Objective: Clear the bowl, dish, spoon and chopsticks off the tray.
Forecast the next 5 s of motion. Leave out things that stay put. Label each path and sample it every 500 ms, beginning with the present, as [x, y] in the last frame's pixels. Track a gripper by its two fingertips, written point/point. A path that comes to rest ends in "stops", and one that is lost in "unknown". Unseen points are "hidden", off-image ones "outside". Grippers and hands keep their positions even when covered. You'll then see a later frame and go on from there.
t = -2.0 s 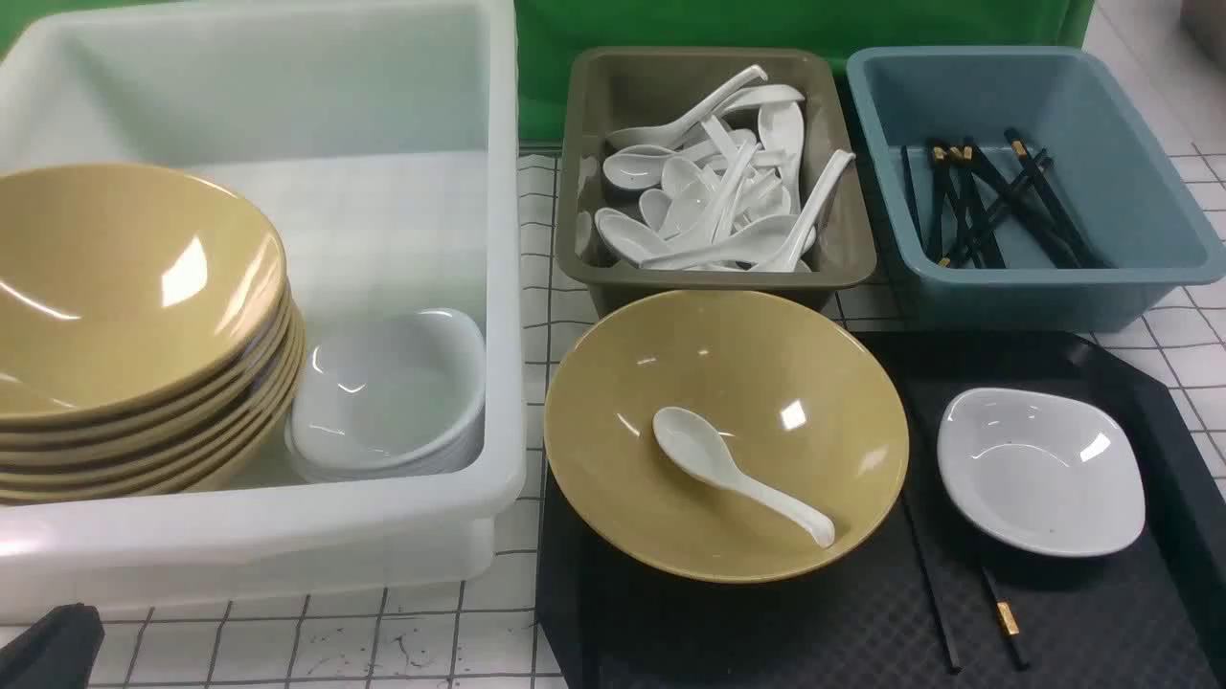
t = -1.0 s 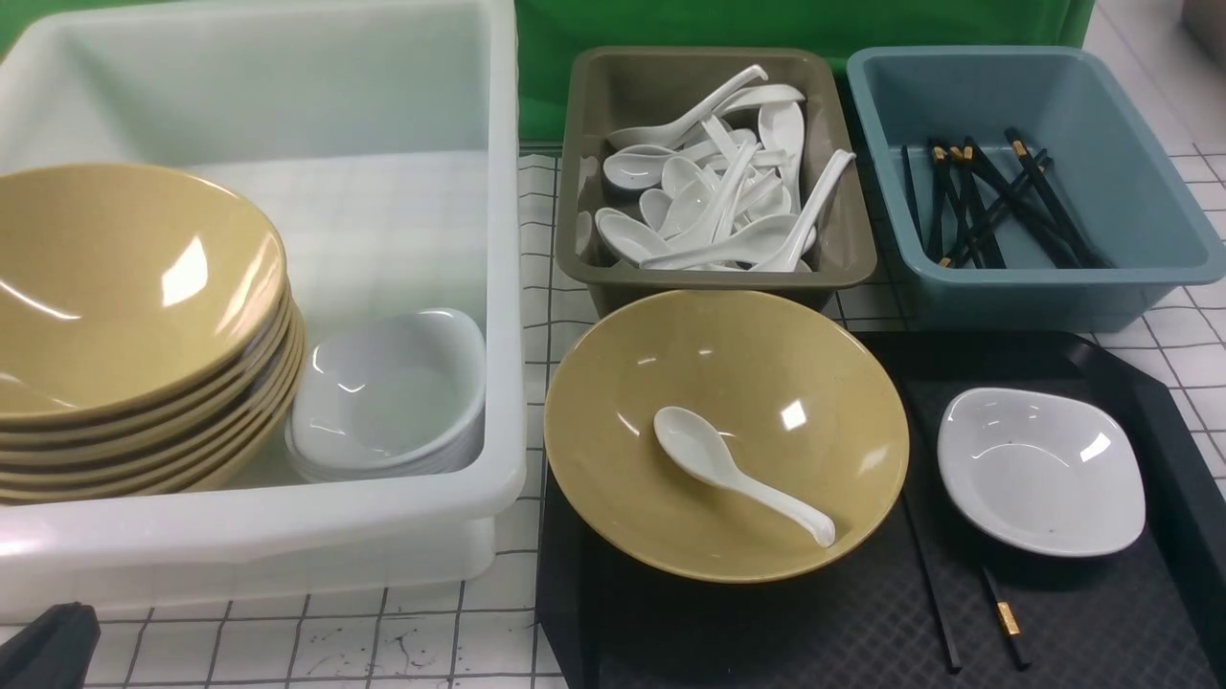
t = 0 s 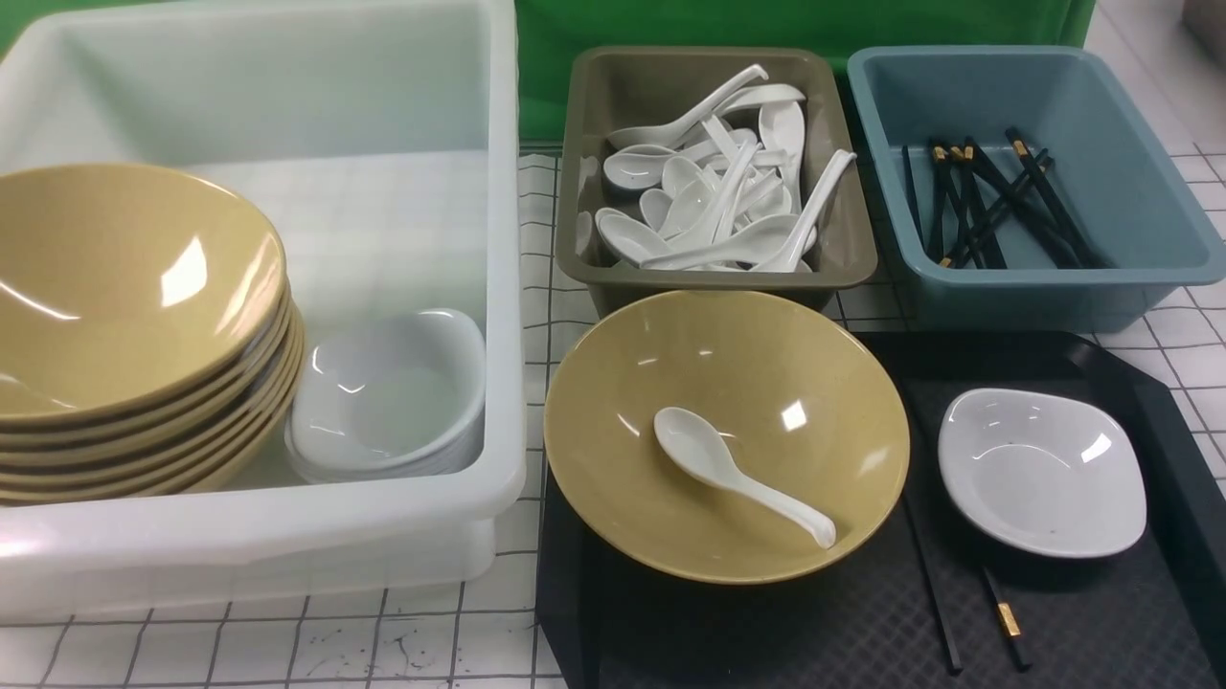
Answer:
white soup spoon: [739, 473] [739, 473] [739, 473] [739, 473] [761, 484] [797, 393] [741, 145] [725, 198] [724, 224] stops
large tan bowl: [726, 436] [726, 436] [726, 436] [726, 436] [726, 436] [726, 436] [726, 436] [726, 436] [720, 420] [732, 437] [783, 476]
robot's left gripper: outside outside [87, 110]/[87, 110] [650, 378]/[664, 395] [713, 456]/[726, 511] [795, 420]/[796, 422] [742, 100]/[744, 101] [680, 183]/[729, 217] [613, 311]/[664, 358] [627, 389]/[669, 419] [643, 328]/[699, 363]
robot's right gripper: outside outside outside [1193, 563]/[1199, 561] [1137, 572]/[1142, 569] [1136, 572]/[1141, 569] [1126, 568]/[1132, 565] stops

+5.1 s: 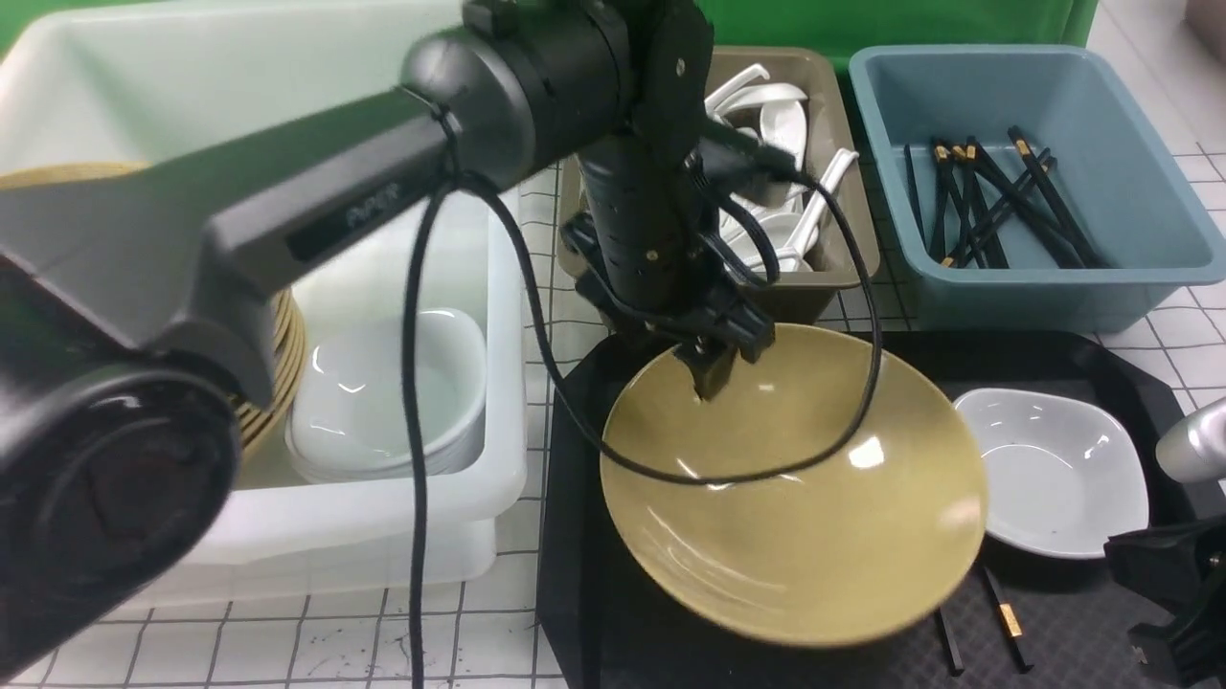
large tan bowl: [793, 484] [798, 427] [400, 220] [117, 174] [88, 279] stops
small white dish: [1042, 471] [1042, 471] [1042, 471] [1042, 471] [1042, 471] [1037, 470] [1013, 463] [884, 435] [617, 389] [401, 359] [389, 387]
black chopstick with gold band: [962, 517] [962, 517] [962, 517] [962, 517] [962, 517] [962, 517] [950, 520] [936, 524] [944, 522] stops
robot's left gripper: [651, 347]/[709, 383] [724, 373]/[727, 374] outside outside outside outside outside outside outside outside outside
robot's right gripper: [1121, 560]/[1129, 557] [1121, 560]/[1129, 557] [1120, 560]/[1128, 556] [1107, 558]/[1115, 554] [1139, 510]/[1165, 506] [1075, 496]/[1165, 491] [1041, 507]/[1129, 511] [1054, 408]/[1069, 408] [574, 186]/[585, 183] [444, 268]/[481, 259] [862, 306]/[918, 274]

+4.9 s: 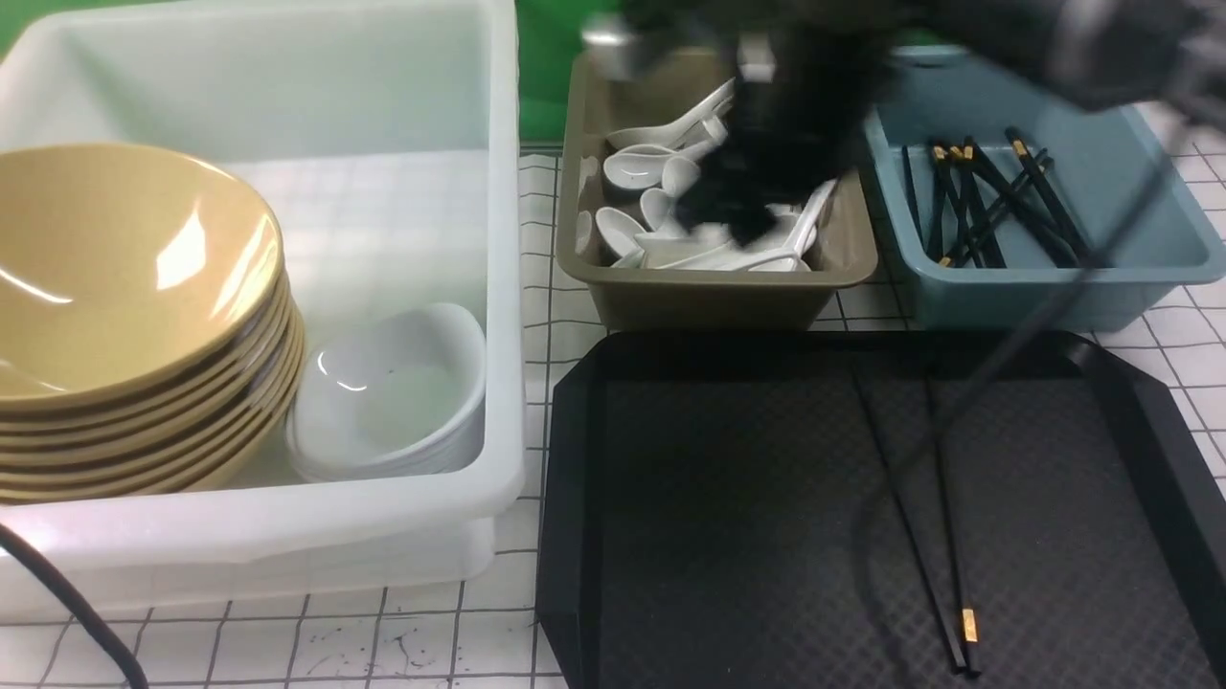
black chopstick with gold band: [950, 521] [950, 521] [958, 527] [1013, 455] [999, 279] [982, 203] stops
black chopstick: [908, 521] [908, 521] [893, 519] [887, 519] [887, 519] [887, 519] [893, 400] [904, 202] [960, 155] [977, 195] [974, 199]
robot's right gripper: [744, 243]/[800, 207] [942, 507]/[1001, 492] [943, 528]/[964, 522] [1009, 488]/[1020, 483] [1008, 106]/[1024, 103] [928, 396]/[967, 373] [875, 545]/[898, 525] [853, 232]/[861, 226] [931, 172]/[969, 163] [982, 222]/[988, 218] outside

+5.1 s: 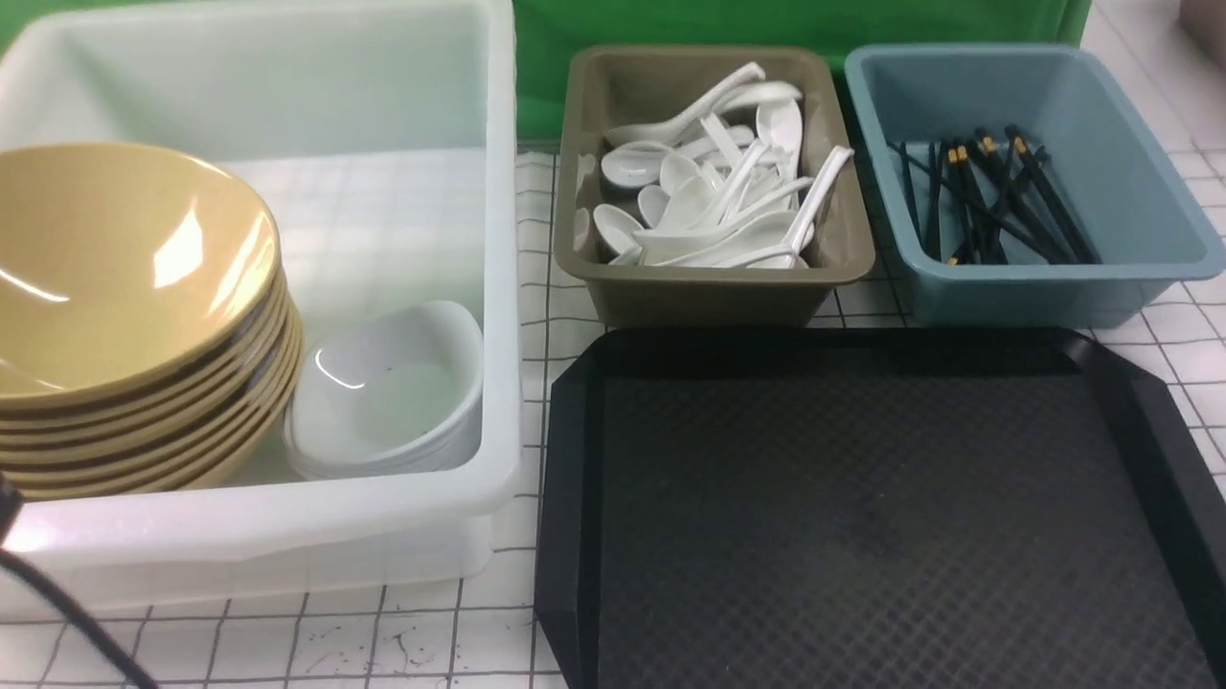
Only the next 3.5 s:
robot's left gripper: outside outside outside outside outside [73, 629]/[73, 629] stops

